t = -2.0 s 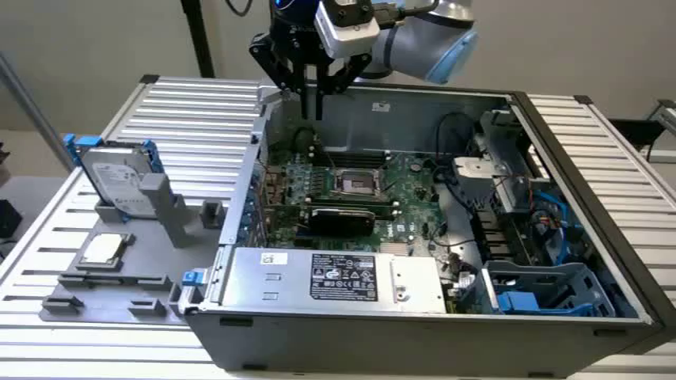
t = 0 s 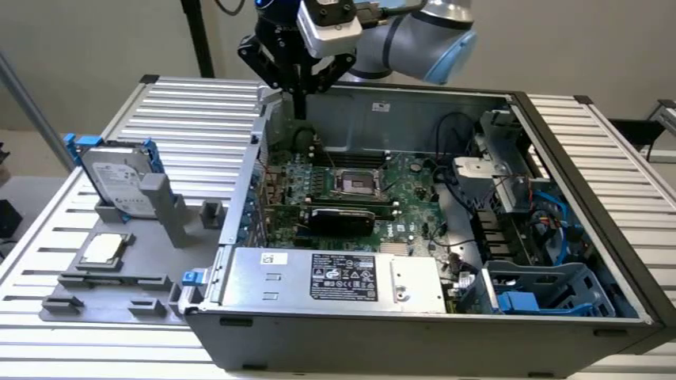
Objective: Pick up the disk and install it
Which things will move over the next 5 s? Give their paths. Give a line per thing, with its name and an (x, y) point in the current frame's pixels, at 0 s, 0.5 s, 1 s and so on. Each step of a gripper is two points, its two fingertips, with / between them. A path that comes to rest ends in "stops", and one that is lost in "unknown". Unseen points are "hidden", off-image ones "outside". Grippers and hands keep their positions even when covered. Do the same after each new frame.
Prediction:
gripper: (303, 115)/(302, 115) (285, 115)/(284, 115) (267, 114)/(266, 114) (248, 114)/(248, 114) (230, 113)/(230, 113) (212, 112)/(211, 112) (193, 112)/(192, 112) (174, 111)/(174, 111) (156, 111)/(155, 111) (137, 111)/(137, 111) (118, 111)/(118, 110)

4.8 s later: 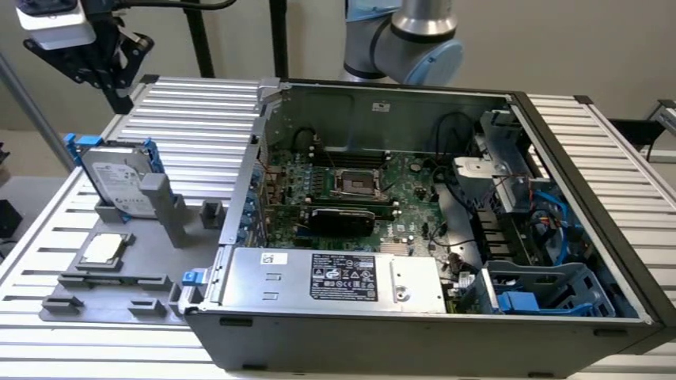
gripper: (126, 111)/(125, 111) (107, 110)/(106, 110) (88, 110)/(88, 110) (70, 110)/(69, 110) (63, 109)/(63, 108) stops

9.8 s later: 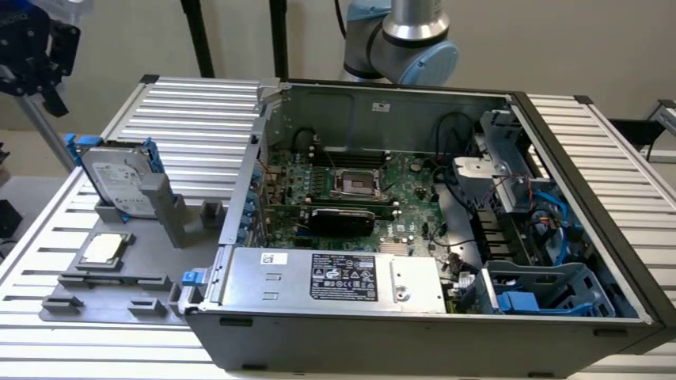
gripper: (58, 113)/(57, 113) (57, 113)/(57, 114) (57, 114)/(57, 114) (57, 114)/(56, 115) (56, 115)/(56, 115) (56, 115)/(56, 115) (60, 115)/(59, 116) (67, 116)/(67, 116) (72, 119)/(72, 120) (77, 121)/(77, 121) (79, 119)/(79, 120)

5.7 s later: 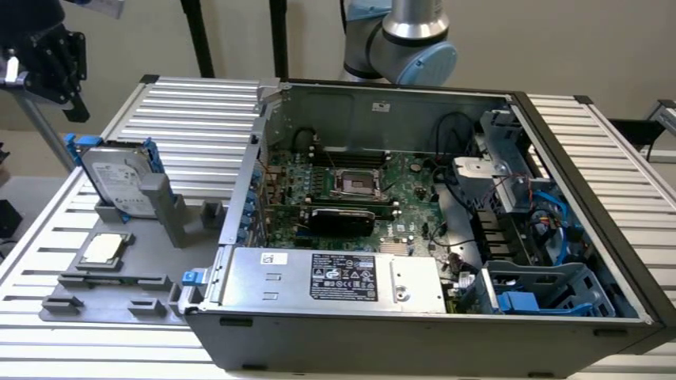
gripper: (79, 119)/(79, 120) (81, 116)/(76, 123) (85, 112)/(73, 127) (88, 110)/(71, 133) (92, 115)/(75, 138) (95, 121)/(79, 144) (98, 126)/(82, 149) (100, 131)/(85, 154) (101, 137)/(86, 160) (103, 142)/(88, 166) (106, 146)/(91, 169)

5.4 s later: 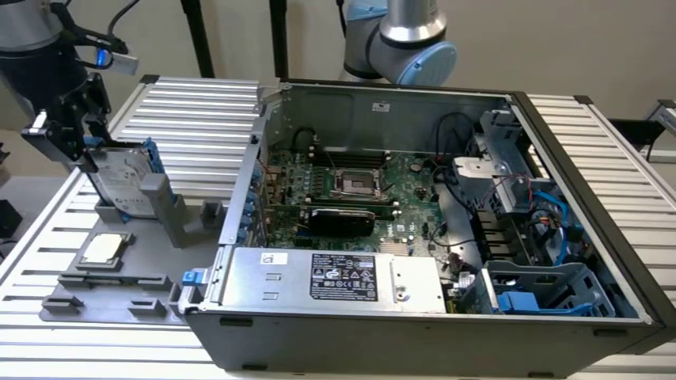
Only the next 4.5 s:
gripper: (105, 148)/(91, 171) (105, 149)/(91, 172) (104, 154)/(94, 170) (104, 155)/(95, 171) (103, 157)/(96, 169) stops

